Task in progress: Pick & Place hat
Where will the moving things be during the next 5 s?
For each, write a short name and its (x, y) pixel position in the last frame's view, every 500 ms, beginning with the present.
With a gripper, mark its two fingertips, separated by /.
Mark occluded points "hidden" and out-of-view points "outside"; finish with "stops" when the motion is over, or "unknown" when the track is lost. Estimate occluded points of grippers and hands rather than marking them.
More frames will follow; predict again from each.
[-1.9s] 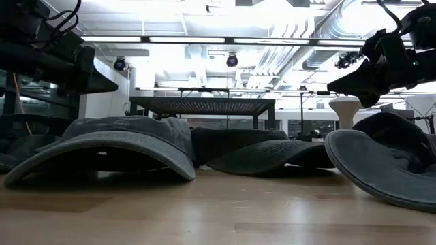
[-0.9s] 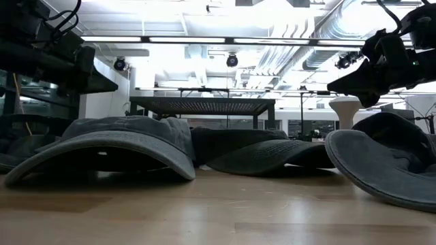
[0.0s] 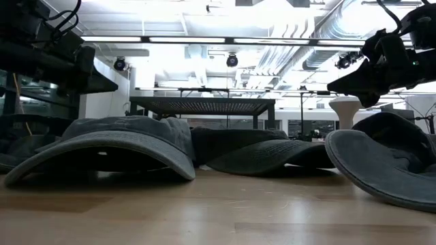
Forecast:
robot's right gripper: (327, 89)/(327, 89) (327, 89)/(327, 89) (327, 89)/(327, 89) (327, 89)/(327, 89) (330, 78)/(330, 78) (332, 61)/(332, 61) (321, 51)/(322, 52) (337, 69)/(343, 76) (370, 82)/(368, 94) (387, 109)/(377, 120) (416, 129)/(404, 139)

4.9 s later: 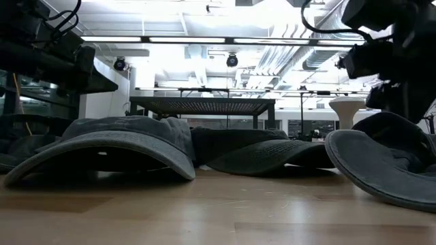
dark gray baseball cap: (402, 162) (402, 162) (402, 162) (402, 162) (401, 163) (397, 156) (396, 125) (388, 86) (342, 53) (309, 16) (301, 6)
robot's right gripper: (412, 127)/(400, 137) (426, 139)/(416, 149) (431, 141)/(422, 149) (424, 153)/(415, 161) (419, 155)/(416, 158) (399, 146)/(399, 146) (383, 83)/(383, 83) (359, 19)/(359, 19) outside outside outside

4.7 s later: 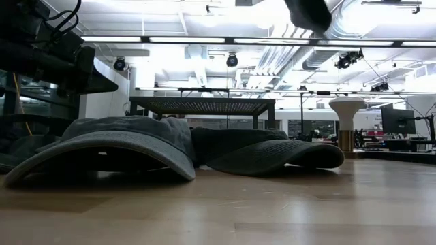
dark gray baseball cap: (307, 3) (297, 8) (287, 13) (279, 16) hidden hidden hidden (294, 0) (293, 1) (294, 1) (297, 1)
robot's left gripper: (117, 90)/(119, 88) (117, 90)/(119, 88) (124, 70)/(125, 67) (134, 40)/(131, 21) outside outside outside outside outside outside outside

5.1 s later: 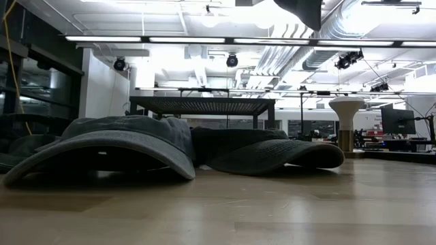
dark gray baseball cap: (297, 1) (298, 1) (294, 1) (294, 2) (286, 3) (261, 16) (244, 32) (240, 37) (239, 43) (238, 49) (239, 49)
robot's left gripper: outside outside outside outside outside outside outside outside (233, 8)/(234, 6) stops

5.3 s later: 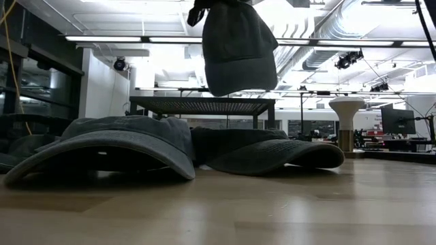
dark gray baseball cap: (239, 48) (240, 46) (241, 44) (240, 44) (239, 45) (232, 38) (232, 44) (238, 65) (235, 71) (235, 74) (234, 77)
robot's left gripper: (234, 4)/(234, 2) (236, 1)/outside outside (236, 0)/outside outside outside outside outside (159, 10)/(159, 2) (160, 5)/outside (161, 5)/outside
robot's right gripper: (242, 1)/(238, 7) (244, 18)/(239, 24) (241, 16)/(239, 22) (240, 19)/(240, 20) (240, 20)/(240, 20) (235, 18)/(235, 18) (237, 27)/(237, 27) (239, 55)/(239, 56) (237, 67)/(237, 67) (237, 73)/(236, 73) (237, 78)/(237, 78)

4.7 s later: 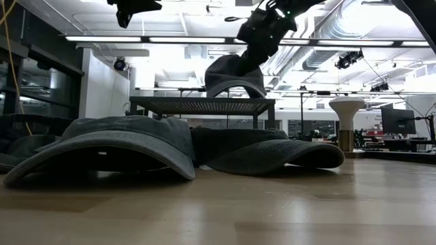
dark gray baseball cap: (235, 76) (234, 78) (233, 79) (233, 80) (233, 84) stops
robot's left gripper: (160, 5)/outside (161, 5)/outside (161, 5)/outside (161, 5)/outside (161, 5)/outside (161, 5)/outside (160, 1)/outside outside outside outside outside
robot's right gripper: (238, 76)/(238, 76) (236, 78)/(236, 78) (236, 81)/(236, 81) (236, 81)/(235, 81) (238, 84)/(236, 84) (240, 68)/(240, 68) (255, 32)/(256, 34) (273, 18)/(276, 26) outside outside (303, 26)/(289, 37)

